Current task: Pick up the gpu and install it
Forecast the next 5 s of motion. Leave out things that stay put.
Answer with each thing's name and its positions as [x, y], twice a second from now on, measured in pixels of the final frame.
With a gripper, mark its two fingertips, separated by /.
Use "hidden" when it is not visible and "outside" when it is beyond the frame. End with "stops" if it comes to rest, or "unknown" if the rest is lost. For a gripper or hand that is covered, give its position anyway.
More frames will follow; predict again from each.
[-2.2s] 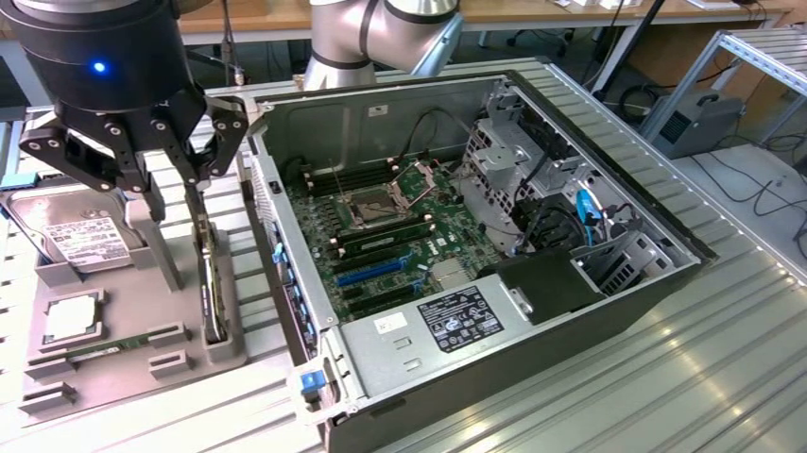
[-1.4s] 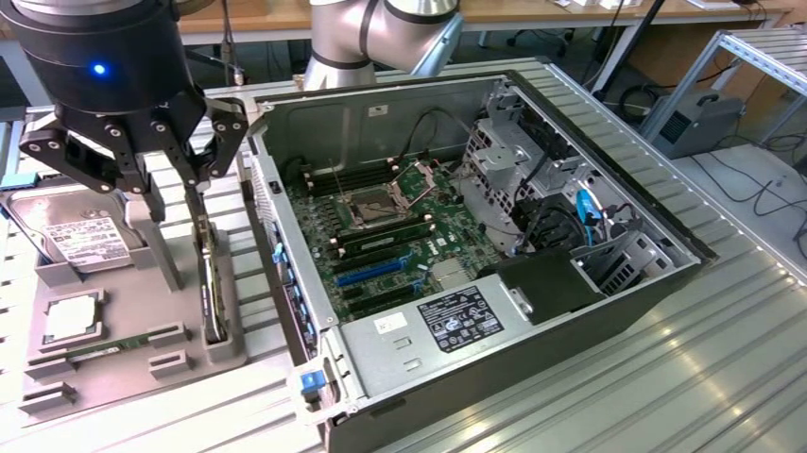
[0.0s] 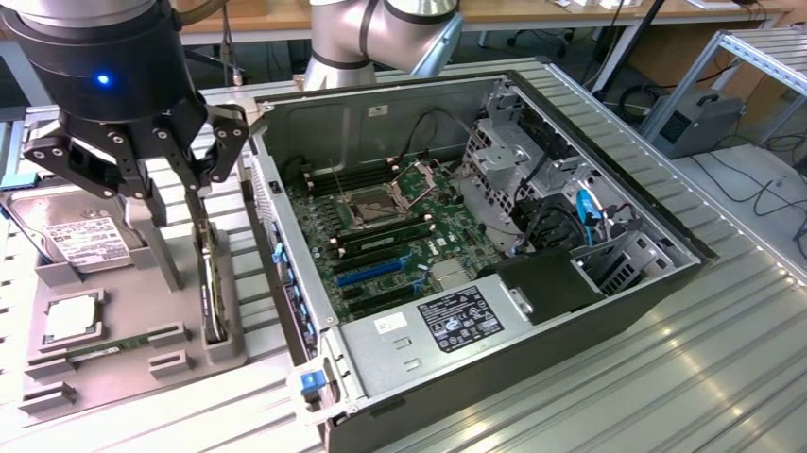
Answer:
gripper: [199, 213]/[165, 218] [199, 213]/[165, 219] [199, 214]/[166, 220] [200, 216]/[166, 221] [201, 219]/[168, 224] [201, 219]/[168, 225] [202, 223]/[170, 229] [203, 226]/[171, 231] [204, 227]/[171, 233] stops

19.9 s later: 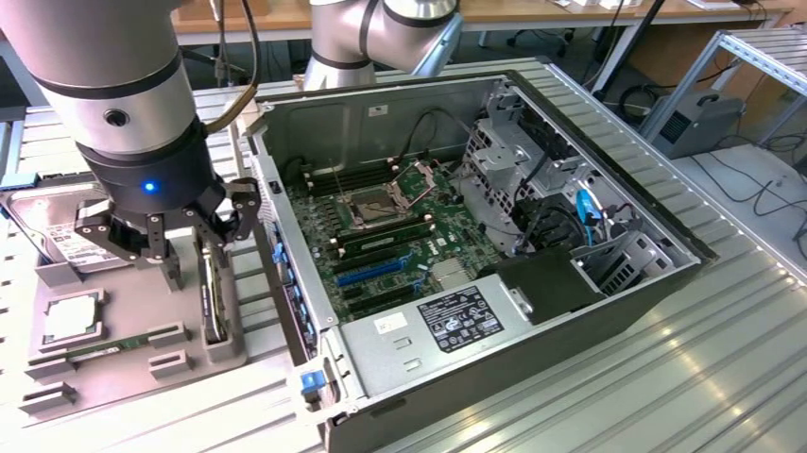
gripper: [223, 261]/[179, 270] [222, 260]/[180, 269] [222, 256]/[179, 264] [223, 259]/[181, 267] [224, 262]/[183, 270] [225, 266]/[185, 274] stops

